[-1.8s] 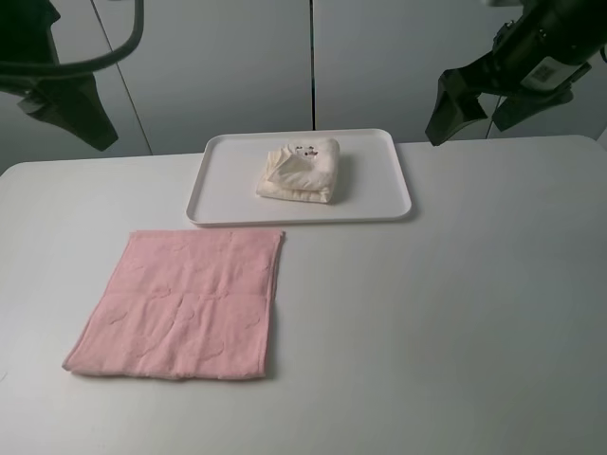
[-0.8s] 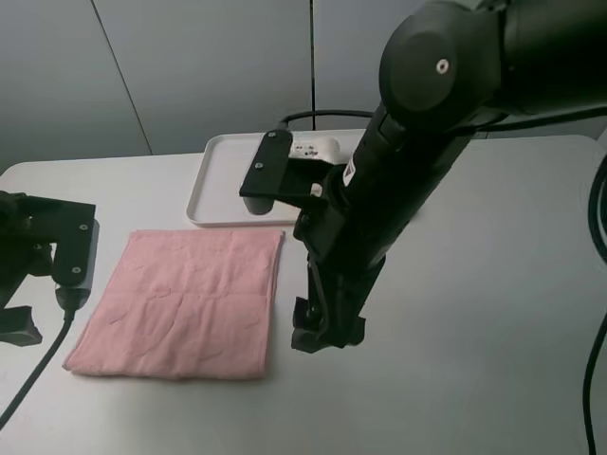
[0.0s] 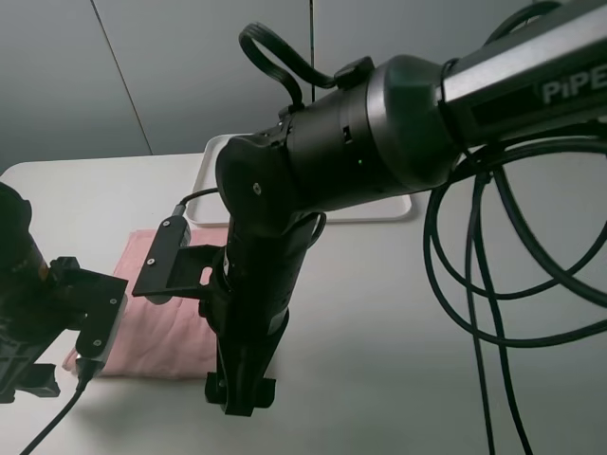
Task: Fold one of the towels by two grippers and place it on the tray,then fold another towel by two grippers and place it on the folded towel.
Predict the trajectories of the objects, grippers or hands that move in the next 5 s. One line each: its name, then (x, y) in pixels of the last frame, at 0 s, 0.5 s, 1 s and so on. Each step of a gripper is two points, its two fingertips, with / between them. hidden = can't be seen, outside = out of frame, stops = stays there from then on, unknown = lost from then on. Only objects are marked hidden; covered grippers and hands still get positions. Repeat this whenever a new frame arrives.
pink towel: (182, 303) (182, 303) (182, 303) (182, 303) (182, 303) (182, 303) (182, 303) (183, 304) (183, 307) (180, 311) (176, 317)
left gripper: (58, 393)/(72, 331) (62, 403)/(76, 339) (65, 406)/(79, 341) (66, 407)/(80, 342) (66, 407)/(80, 342) (66, 407)/(80, 342) (67, 407)/(80, 342) (68, 406)/(80, 343) (68, 401)/(79, 348) (73, 384)/(79, 357) (80, 368)/(82, 361)
right gripper: (231, 406)/(256, 372) (244, 419)/(256, 372) (244, 420)/(255, 372) (245, 418)/(255, 370) (249, 420)/(258, 368) (250, 420)/(260, 367) (249, 416)/(259, 367) (253, 396)/(260, 370) (258, 377)/(261, 370) stops

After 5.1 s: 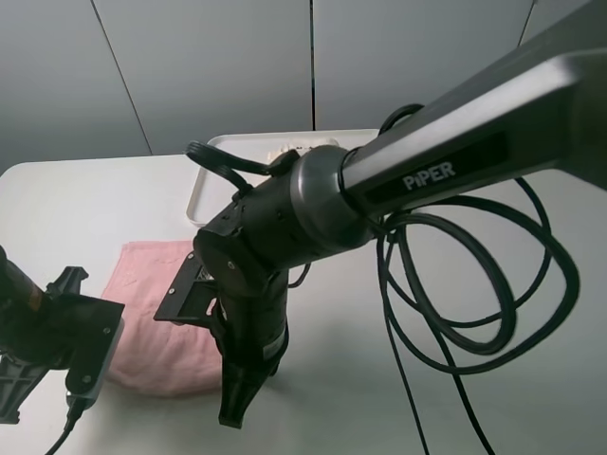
pink towel: (175, 318) (190, 296) (208, 270) (214, 266) (203, 264) stops
left gripper: (80, 368)/(82, 361) (98, 331)/(100, 325) (120, 278)/(122, 271) (135, 268)/(137, 260) (120, 258)/(124, 252) (101, 255)/(125, 253) (82, 251)/(126, 253) (75, 253)/(128, 257) (80, 261)/(131, 265) (84, 267)/(134, 271) (84, 267)/(134, 271)
right gripper: (256, 379)/(260, 372) (264, 324)/(269, 317) (277, 288)/(283, 283) (281, 262)/(287, 258) (275, 255)/(283, 251) (256, 259)/(287, 243) (238, 262)/(290, 234) (234, 261)/(297, 231) (243, 256)/(307, 231) (251, 253)/(315, 232) (255, 261)/(318, 241)

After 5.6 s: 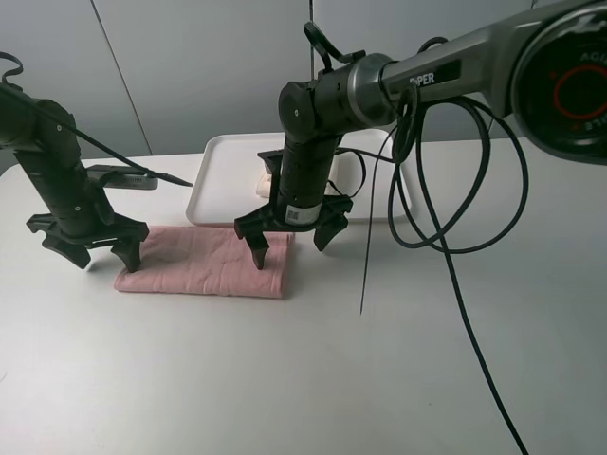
pink towel: (205, 262) (205, 262) (204, 262) (202, 261) (199, 261) (185, 254) (172, 255) (169, 259) stops
right gripper: (260, 269)/(321, 250) (254, 275)/(314, 256) (251, 278)/(304, 261) (254, 274)/(287, 261) (256, 269)/(270, 261) (224, 240)/(232, 235) (190, 238)/(197, 235) (166, 250)/(174, 248) (153, 254)/(161, 252) (162, 243)/(170, 242) (156, 238)/(164, 238)

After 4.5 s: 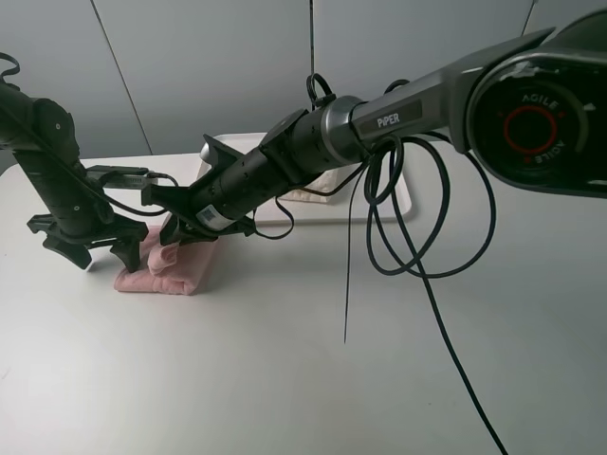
pink towel: (168, 260) (166, 259) (166, 259) (165, 259) (163, 258) (160, 257) (159, 256) (156, 255) stops
left gripper: (85, 268)/(134, 271) (85, 269)/(134, 272) (85, 270)/(134, 272) (86, 263)/(137, 267) (86, 238)/(135, 239) (85, 212)/(133, 211) (84, 199)/(132, 196) (85, 194)/(134, 191) (86, 182)/(135, 178) (91, 180)/(138, 176) (94, 179)/(140, 174)
right gripper: (162, 244)/(170, 243) (157, 238)/(164, 238) (156, 238)/(163, 238) (155, 239)/(163, 238) (155, 239)/(163, 239) (154, 240)/(162, 239) (141, 228)/(165, 238) (105, 232)/(138, 244) (154, 220)/(196, 234) (171, 245)/(213, 257) (168, 260)/(192, 267)

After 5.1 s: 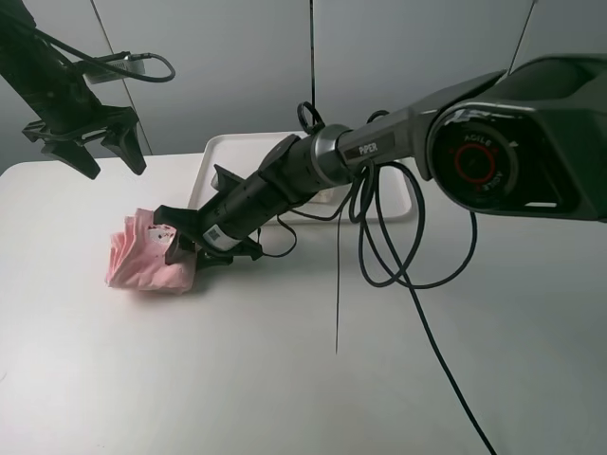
pink towel: (153, 252) (153, 246) (185, 183) (216, 121) (245, 71) (263, 90) (280, 145) (282, 149) (284, 153) stops
left gripper: (95, 178)/(140, 173) (95, 178)/(140, 173) (95, 178)/(140, 172) (95, 177)/(139, 171) (95, 176)/(138, 170) (95, 177)/(138, 170) (95, 177)/(138, 170) (95, 175)/(139, 167) (96, 173)/(139, 165) (80, 169)/(108, 158) (49, 178)/(55, 163)
right gripper: (167, 263)/(188, 268) (172, 251)/(179, 254) (198, 185)/(206, 189) (224, 118)/(232, 123) (249, 66)/(257, 72) (270, 88)/(278, 92) (292, 142)/(300, 145) (314, 117)/(343, 115) (336, 92)/(387, 85) (397, 116)/(467, 103) (487, 182)/(564, 165)

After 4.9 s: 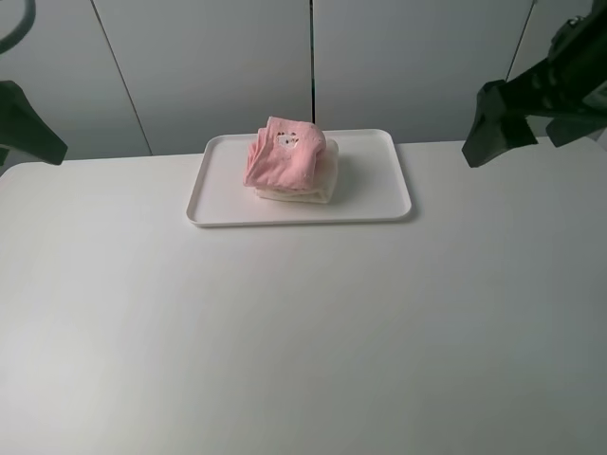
left gripper: (59, 163)/(64, 150) (3, 251)/(9, 229) outside outside outside outside outside outside outside outside outside
right gripper: (470, 165)/(555, 145) (573, 270)/(605, 265) outside outside outside outside outside outside outside outside outside

